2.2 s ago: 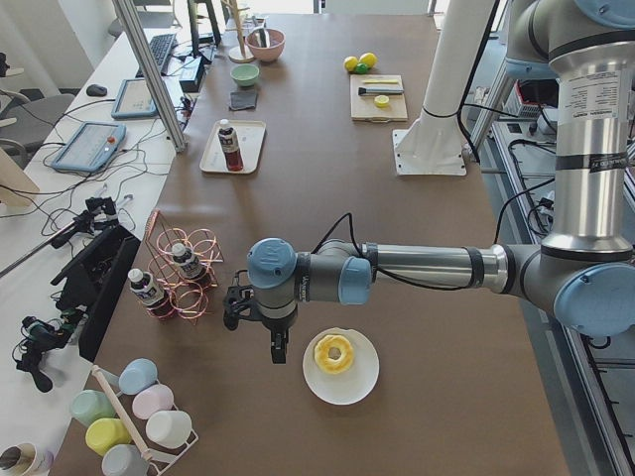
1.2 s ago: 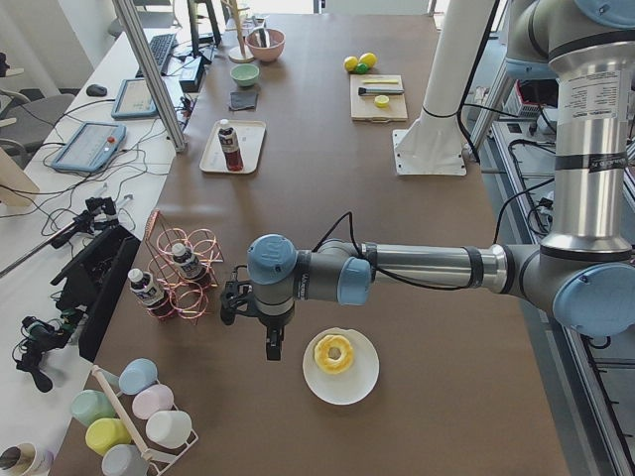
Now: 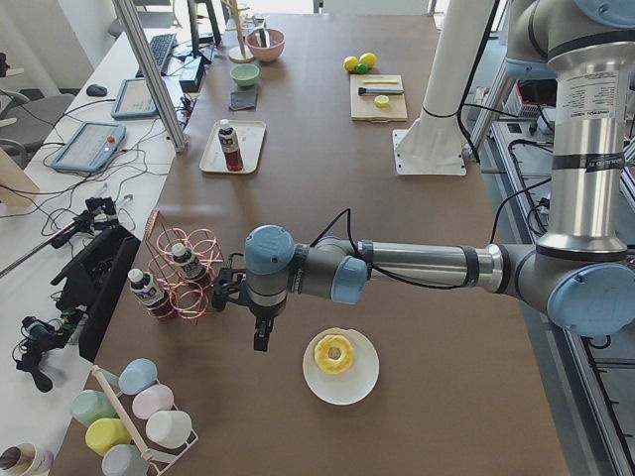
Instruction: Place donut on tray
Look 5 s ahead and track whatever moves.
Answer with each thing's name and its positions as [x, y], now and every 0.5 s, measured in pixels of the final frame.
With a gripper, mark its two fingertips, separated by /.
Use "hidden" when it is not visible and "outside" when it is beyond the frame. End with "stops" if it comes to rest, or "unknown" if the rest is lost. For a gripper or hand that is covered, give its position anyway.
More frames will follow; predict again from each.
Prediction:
yellow donut: [333, 353] hidden hidden hidden hidden [349, 351] [345, 342] [327, 304] [310, 269] hidden hidden
round white plate: [340, 366] [340, 366] [340, 366] [342, 365] [344, 363] [347, 362] [342, 352] [323, 313] [302, 254] [293, 200] [290, 154]
robot's left gripper: [262, 343]/[269, 308] [260, 332]/[269, 297] [278, 362]/[286, 326] [309, 407]/[317, 371] [333, 417]/[339, 384] [341, 406]/[343, 396] [339, 397]/[339, 395] [315, 352]/[315, 350] [300, 282]/[300, 281] [298, 222]/[297, 221] [297, 170]/[297, 169]
robot's right gripper: [319, 10]/[319, 3] [317, 11]/[315, 6] [315, 14]/[314, 9] [312, 23]/[311, 18] [312, 25]/[312, 19] [312, 25]/[312, 19] [312, 25]/[312, 19] [313, 25]/[312, 19] [310, 27]/[311, 21] [303, 35]/[307, 31] [302, 53]/[309, 49]

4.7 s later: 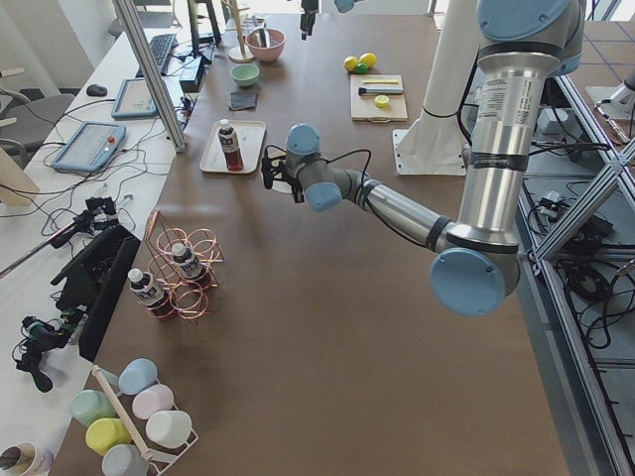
yellow donut: hidden [296, 129] [307, 112] [313, 105] [315, 103] [314, 103] [313, 103] [313, 102] [311, 102] [290, 104] [256, 107]
round white plate: [289, 175] [291, 135] [304, 115] [311, 107] [313, 106] [312, 106] [312, 106] [311, 106] [309, 106] [288, 108] [254, 110]
robot's left gripper: [295, 197]/[295, 196] [303, 153]/[303, 152] [319, 131]/[319, 130] [327, 123]/[327, 123] [328, 122]/[327, 122] [328, 122]/[327, 122] [328, 122]/[328, 121] [328, 122]/[328, 121] [332, 133]/[327, 117] [325, 151]/[323, 130] [317, 165]/[317, 144]
robot's right gripper: [302, 42]/[307, 38] [305, 62]/[314, 59] [316, 81]/[327, 79] [323, 88]/[335, 87] [327, 93]/[338, 92] [330, 98]/[336, 97] [331, 102]/[336, 101] [333, 101]/[334, 101] [333, 101]/[333, 101] [317, 99]/[318, 99] [275, 109]/[275, 109]

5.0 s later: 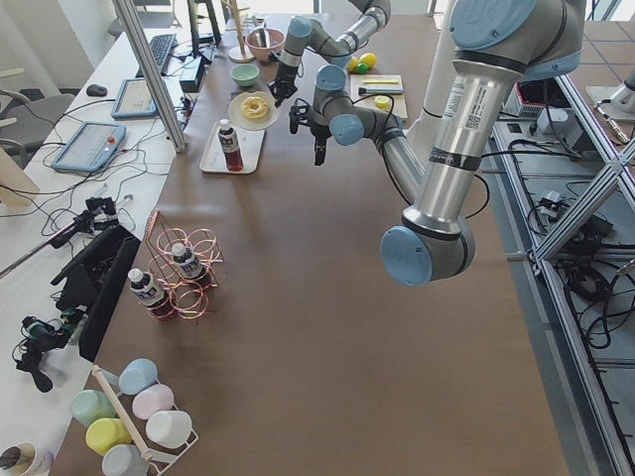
yellow donut: [255, 107] [248, 116] [240, 126] [233, 135] stops
round white plate: [253, 110] [246, 119] [238, 129] [231, 138] stops
robot's left gripper: [317, 165]/[317, 144] [315, 166]/[316, 145] [314, 165]/[315, 144] [314, 164]/[315, 143] [309, 173]/[312, 152] [291, 207]/[299, 185] [263, 273]/[277, 246] [258, 351]/[272, 318] [267, 372]/[279, 336] [273, 367]/[281, 331] [275, 367]/[283, 331]
robot's right gripper: [274, 110]/[275, 110] [253, 123]/[254, 123] [249, 129]/[251, 130] [243, 120]/[259, 120] [264, 90]/[277, 87] [290, 48]/[297, 43] [311, 15]/[312, 7] outside [326, 0]/outside stops

